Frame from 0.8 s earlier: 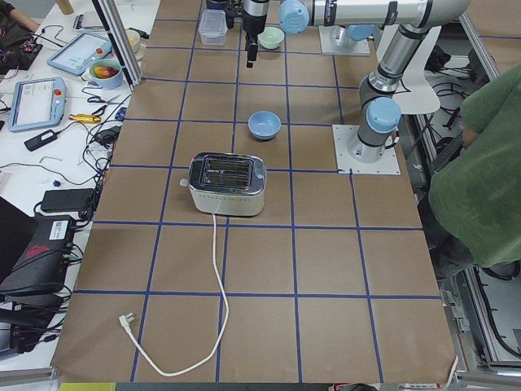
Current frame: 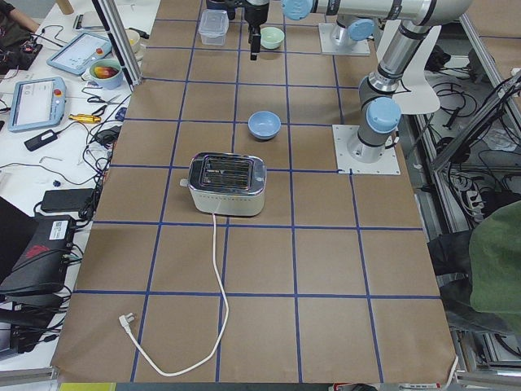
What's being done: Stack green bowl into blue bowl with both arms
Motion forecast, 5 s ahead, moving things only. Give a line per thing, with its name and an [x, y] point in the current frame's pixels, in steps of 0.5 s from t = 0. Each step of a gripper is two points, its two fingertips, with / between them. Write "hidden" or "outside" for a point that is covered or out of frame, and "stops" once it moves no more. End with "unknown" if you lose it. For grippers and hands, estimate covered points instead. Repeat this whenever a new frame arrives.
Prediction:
blue bowl: [265, 125] [265, 125] [265, 125] [265, 125] [264, 123] [264, 118] [258, 102] [251, 84] [246, 74] stops
green bowl: [271, 37] [271, 37] [271, 37] [271, 37] [271, 37] [271, 37] [271, 37] [271, 37] [271, 37] [264, 37] [256, 42]
right gripper: [253, 60]/[254, 55] [260, 84]/[260, 78] [264, 100]/[264, 94] [268, 116]/[267, 109] [267, 117]/[266, 112] [262, 110]/[262, 107] [255, 93]/[255, 91] [248, 77]/[248, 74] [240, 67]/[241, 63] stops
left gripper: outside outside outside outside outside outside outside outside [266, 32]/[266, 28] [259, 31]/[259, 28] [252, 35]/[252, 32]

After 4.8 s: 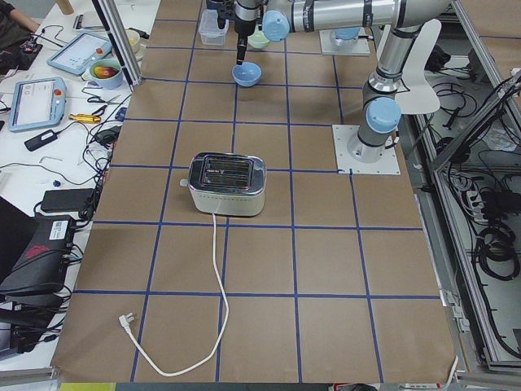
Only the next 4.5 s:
green bowl: [259, 37] [252, 48] [247, 59] [247, 67] stops
right gripper: [239, 65]/[241, 59] [245, 66]/[246, 60] [249, 66]/[250, 61] [250, 66]/[251, 60] [250, 65]/[252, 59] [251, 65]/[253, 59] [251, 63]/[253, 58] [251, 62]/[252, 56] [248, 60]/[250, 54] [246, 58]/[247, 52]
left gripper: [255, 31]/[255, 28] [249, 41]/[249, 38] [245, 50]/[245, 46] [245, 56]/[245, 52] [247, 55]/[247, 50] [249, 48]/[249, 43] [250, 45]/[250, 40] [250, 44]/[250, 39] [248, 42]/[248, 37] [246, 41]/[246, 36]

